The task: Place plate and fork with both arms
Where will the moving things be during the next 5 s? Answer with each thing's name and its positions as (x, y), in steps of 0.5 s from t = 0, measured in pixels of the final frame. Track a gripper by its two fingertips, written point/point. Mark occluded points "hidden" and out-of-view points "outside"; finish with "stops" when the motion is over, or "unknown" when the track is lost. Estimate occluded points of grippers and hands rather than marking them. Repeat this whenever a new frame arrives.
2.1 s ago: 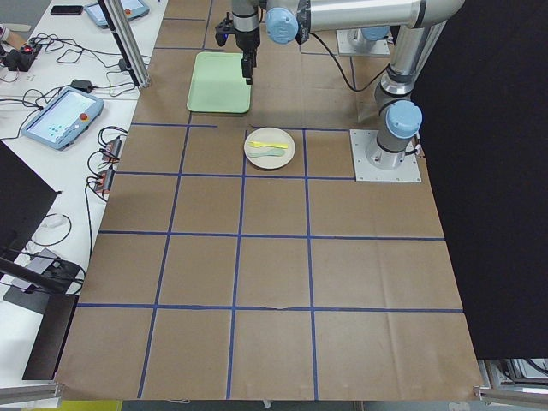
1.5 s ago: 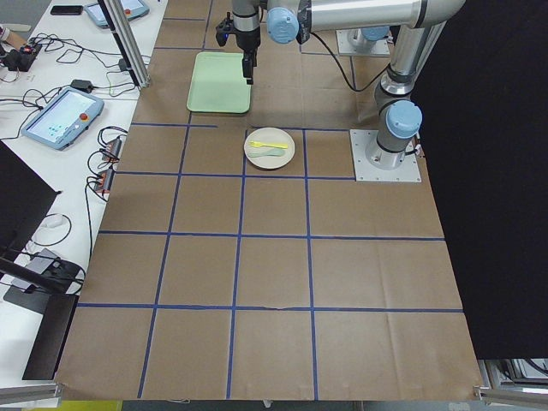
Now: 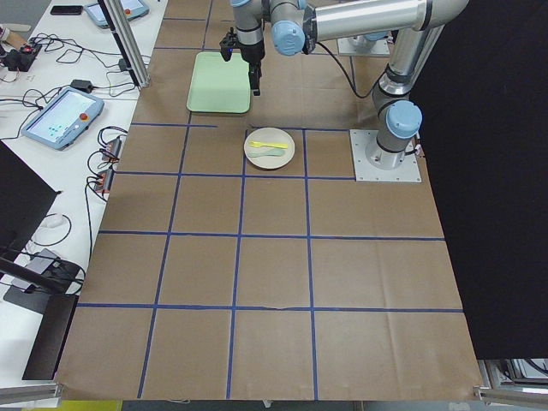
robot's left gripper: (258, 96)/(259, 79) (248, 117)/(250, 98) (242, 153)/(246, 132) (251, 175)/(254, 153) (265, 177)/(267, 156) (271, 177)/(273, 157) (273, 173)/(274, 161) (273, 172)/(273, 163) (273, 170)/(273, 167) stops

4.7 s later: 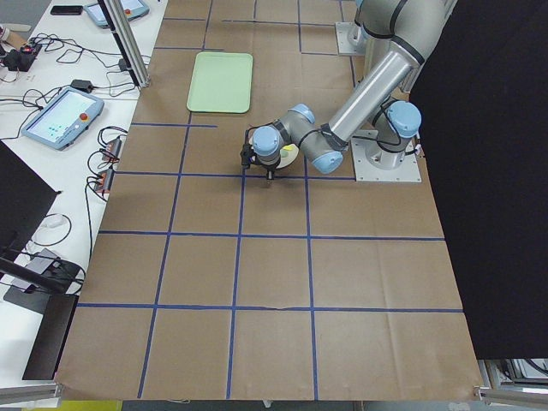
cream round plate: (273, 148) (273, 148) (268, 141) (260, 132) (249, 114) (237, 96) (226, 80) (218, 80) stops
yellow plastic fork: (273, 146) (273, 145) (267, 139) (259, 129) hidden hidden hidden hidden hidden hidden hidden
robot's left gripper: (273, 169)/(273, 168) (272, 168)/(273, 167) (270, 165)/(270, 164) (263, 152)/(263, 151) (251, 127)/(251, 126) (238, 104)/(238, 103) (228, 99)/(228, 98) (216, 98)/(216, 97) stops

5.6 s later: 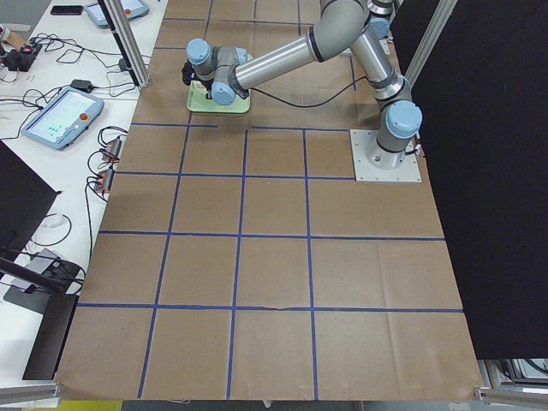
robot's left gripper: (215, 97)/(215, 92) (228, 95)/(230, 78) (260, 79)/(262, 61) (283, 60)/(285, 42) (283, 62)/(286, 44) (273, 65)/(277, 47) (270, 66)/(274, 48) (269, 66)/(274, 48) (269, 70)/(274, 55) stops
robot's right gripper: outside outside outside outside outside (246, 3)/outside (231, 34)/(233, 22) (223, 58)/(225, 45) (218, 72)/(221, 60) (218, 77)/(220, 69) (219, 80)/(221, 73)

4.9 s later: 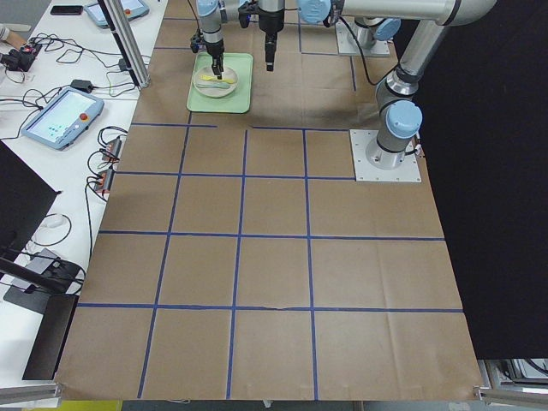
yellow plastic fork: (217, 79) (217, 79) (217, 79) (217, 79) (217, 79) (216, 74) (216, 69) (215, 64) (219, 59) (224, 54) (224, 57)
robot's right gripper: (219, 79)/(221, 72) (219, 81)/(221, 73) (218, 82)/(220, 75) (218, 83)/(220, 76) (218, 83)/(219, 77) (218, 82)/(219, 79) (215, 78)/(216, 75) (218, 69)/(218, 66) (225, 56)/(225, 53) (226, 58)/(226, 56) (225, 62)/(226, 59)

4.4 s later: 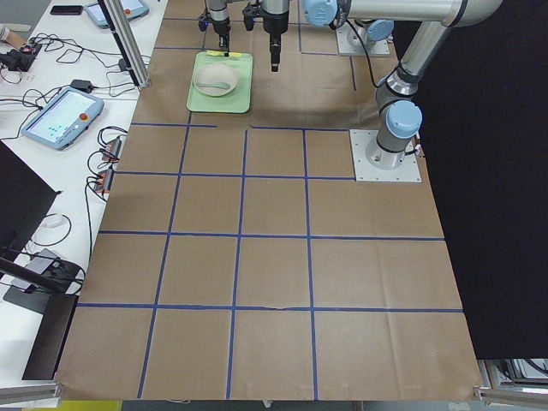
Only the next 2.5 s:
robot's right gripper: (226, 57)/(226, 54) (226, 62)/(226, 59) (223, 60)/(226, 50) (231, 38)/(233, 27) (251, 12)/(253, 1) outside

